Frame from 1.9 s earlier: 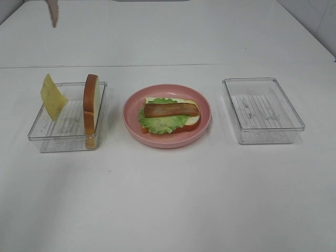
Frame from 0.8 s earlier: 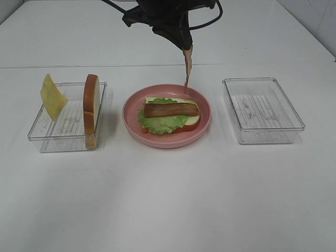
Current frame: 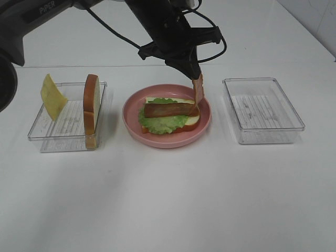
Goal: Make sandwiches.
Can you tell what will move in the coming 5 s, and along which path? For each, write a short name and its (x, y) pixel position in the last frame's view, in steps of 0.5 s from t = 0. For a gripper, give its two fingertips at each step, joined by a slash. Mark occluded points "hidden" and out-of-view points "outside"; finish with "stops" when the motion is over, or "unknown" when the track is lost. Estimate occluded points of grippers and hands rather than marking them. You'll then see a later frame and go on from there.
pinkish-brown bacon strip: (198, 92) (198, 91) (195, 89) (180, 87) (173, 97) (176, 100) (175, 101) (171, 101) (165, 102) stops
black robot gripper: (195, 79)/(199, 78) (197, 76)/(200, 75) (192, 73)/(196, 72) (169, 71)/(173, 70) (161, 82)/(164, 81) (171, 89)/(174, 88) (169, 91)/(173, 91) (161, 79)/(178, 79) (151, 64)/(185, 64) (108, 40)/(150, 41) (43, 13)/(86, 13)

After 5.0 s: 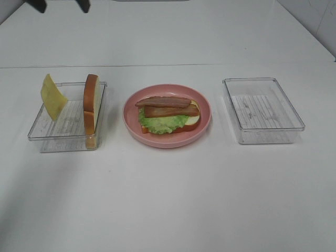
black robot gripper: (43, 13)/(86, 13) (0, 29)/(35, 29) (13, 64)/(54, 65) (28, 78)/(65, 79) (36, 86)/(69, 86) (38, 90)/(68, 90) (39, 96)/(65, 96) (39, 100)/(64, 100) (39, 97)/(62, 97) (42, 96)/(54, 97) (42, 90)/(48, 91)

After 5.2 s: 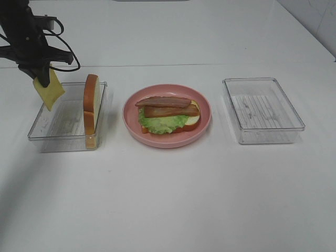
yellow cheese slice: (49, 88) (52, 39) (117, 49) (182, 60) (184, 82) (178, 103) (174, 105) (169, 109) stops
black robot gripper: (40, 86)/(46, 87) (46, 37)/(51, 38) (111, 48)/(116, 49) (175, 59)/(181, 60) (179, 81)/(184, 82) (171, 101)/(176, 102) (167, 101)/(172, 102) (151, 92)/(186, 94) (120, 81)/(160, 84) (89, 70)/(133, 74) (65, 67)/(112, 72)

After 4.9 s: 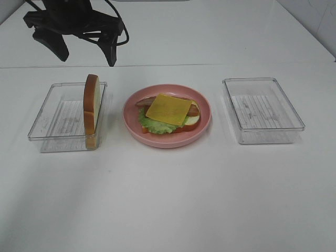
white bread slice: (92, 111) (92, 111) (92, 111) (86, 112) (114, 100) (151, 84) (174, 80) (176, 93) (173, 99) (166, 102) (166, 102)
black robot gripper: (65, 61)/(112, 66) (68, 91)/(113, 97) (62, 106)/(107, 114) (73, 106)/(91, 110) (102, 97)/(115, 98) (136, 86)/(150, 83) (157, 83)/(172, 79) (160, 94)/(174, 91) (153, 103)/(182, 93) (104, 71)/(142, 72) (0, 38)/(42, 39)

